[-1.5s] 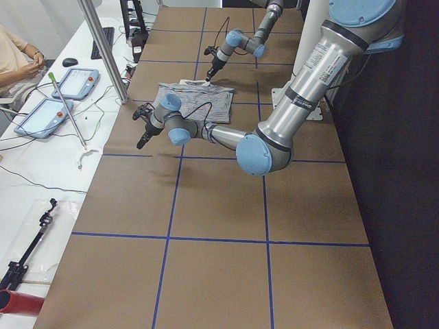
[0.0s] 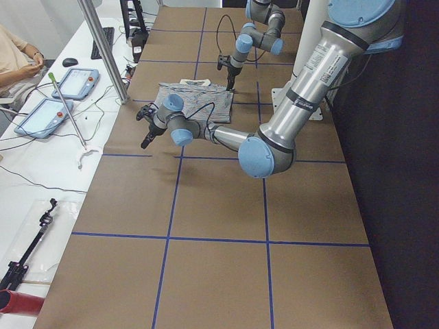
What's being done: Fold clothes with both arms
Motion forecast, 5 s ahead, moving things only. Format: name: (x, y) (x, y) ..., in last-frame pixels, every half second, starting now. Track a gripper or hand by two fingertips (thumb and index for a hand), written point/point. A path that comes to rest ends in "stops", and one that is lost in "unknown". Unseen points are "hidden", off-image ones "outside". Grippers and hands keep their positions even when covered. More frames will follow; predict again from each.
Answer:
robot's right gripper: (227, 91)/(228, 80) (229, 94)/(229, 87) (230, 92)/(229, 89) (230, 92)/(230, 89) (230, 86)/(230, 86) (232, 82)/(232, 80) (230, 84)/(228, 72) (227, 87)/(226, 78) (229, 87)/(228, 83) (230, 88)/(229, 84) (227, 84)/(227, 84)

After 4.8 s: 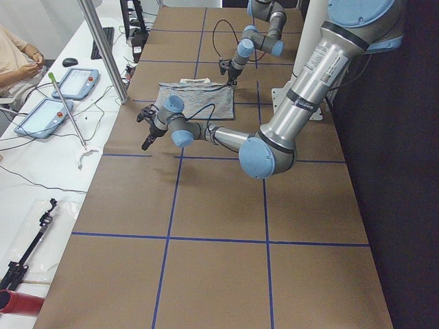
robot's left gripper: (144, 150)/(153, 138) (145, 149)/(153, 138) (146, 149)/(154, 138) (146, 147)/(155, 136) (160, 135)/(166, 121) (205, 114)/(207, 99) (231, 114)/(229, 103) (233, 117)/(231, 108) stops
robot's right gripper: (229, 86)/(228, 84) (227, 81)/(227, 81) (230, 78)/(230, 78) (229, 79)/(228, 71) (221, 74)/(221, 66) (221, 68)/(223, 65) (220, 65)/(224, 63) stops

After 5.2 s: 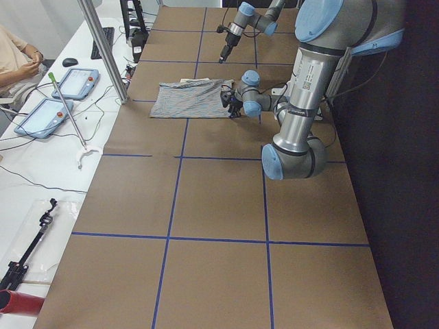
striped shirt: (194, 99) (194, 99) (193, 99) (193, 99) (193, 99) (193, 99) (193, 99) (193, 99) (194, 98) (199, 98) (211, 100)
robot's left gripper: (231, 118)/(229, 112) (230, 114)/(230, 114) (230, 113)/(230, 113) (230, 112)/(230, 111) (230, 111)/(230, 110) (230, 110)/(230, 110) (230, 110)/(230, 110) (230, 110)/(230, 110) (231, 107)/(231, 107) (237, 93)/(237, 93) (246, 82)/(246, 82)
robot's right gripper: (219, 64)/(223, 62) (221, 67)/(225, 64) (226, 79)/(232, 76) (227, 86)/(233, 82) (224, 86)/(230, 81) (224, 88)/(230, 83) (225, 90)/(231, 85) (227, 89)/(229, 87) (225, 87)/(226, 86) (228, 78)/(228, 78) (240, 63)/(241, 62)

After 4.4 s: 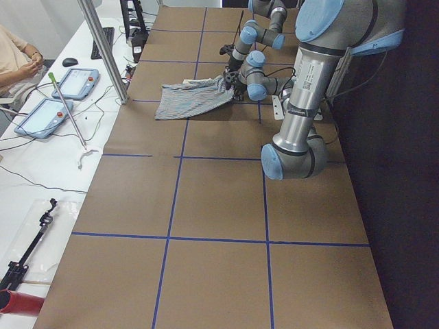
striped shirt: (195, 97) (207, 100) (214, 102) (212, 104) (211, 104) (209, 104) stops
robot's left gripper: (234, 99)/(234, 98) (246, 82)/(246, 81) (231, 87)/(231, 86) (206, 96)/(206, 96) (196, 108)/(196, 108) (194, 111)/(194, 111) (186, 115)/(188, 107) (184, 118)/(188, 105) (184, 117)/(188, 104) (185, 117)/(189, 104) (196, 117)/(198, 105)
robot's right gripper: (226, 83)/(226, 82) (239, 63)/(240, 63) (229, 70)/(230, 69) (204, 80)/(205, 80) (198, 86)/(199, 85) (196, 88)/(197, 88) (196, 91)/(201, 85) (207, 99)/(212, 90) (204, 99)/(208, 89) (184, 91)/(190, 80) (173, 78)/(178, 68)

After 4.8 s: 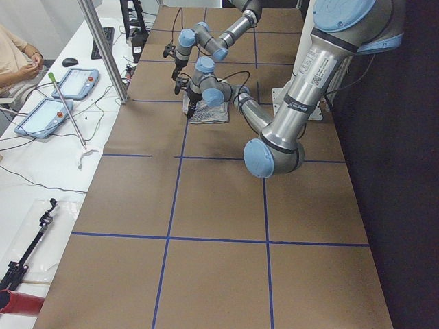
robot's left gripper: (188, 118)/(191, 105) (204, 117)/(205, 104) (202, 119)/(202, 107) (184, 125)/(185, 113) (165, 128)/(168, 117) (174, 118)/(179, 106) (168, 122)/(178, 111) (159, 159)/(174, 145) (174, 195)/(185, 177) (186, 227)/(194, 205) (191, 242)/(199, 217)
robot's right gripper: (175, 82)/(181, 72) (175, 74)/(180, 65) (177, 74)/(182, 65) (179, 75)/(184, 66) (181, 76)/(186, 67) (189, 68)/(193, 60) (199, 34)/(198, 26) (211, 8)/(209, 2) (228, 8)/(227, 2) (231, 6)/(232, 1) (231, 6)/(232, 2)

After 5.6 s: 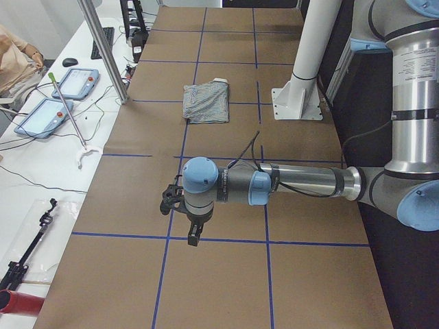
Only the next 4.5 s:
human hand on the left: (38, 68)/(40, 71) (38, 67)/(42, 70) (39, 66)/(43, 69) (40, 66)/(43, 69) (39, 65)/(42, 68) (39, 65)/(43, 69) (42, 70)/(46, 73) (46, 75)/(49, 78) (46, 78)/(50, 80) (45, 79)/(49, 82)
human hand on the right: (38, 62)/(41, 67) (39, 62)/(42, 67) (40, 62)/(43, 66) (40, 62)/(43, 66) (39, 62)/(42, 66) (40, 63)/(42, 67) (44, 63)/(45, 67) (47, 64)/(49, 68) (50, 64)/(51, 68) (51, 64)/(54, 67)
robot's left gripper: (195, 240)/(203, 215) (193, 239)/(198, 213) (194, 240)/(199, 215) (194, 241)/(199, 216) (200, 244)/(204, 219) (201, 246)/(205, 221) stops

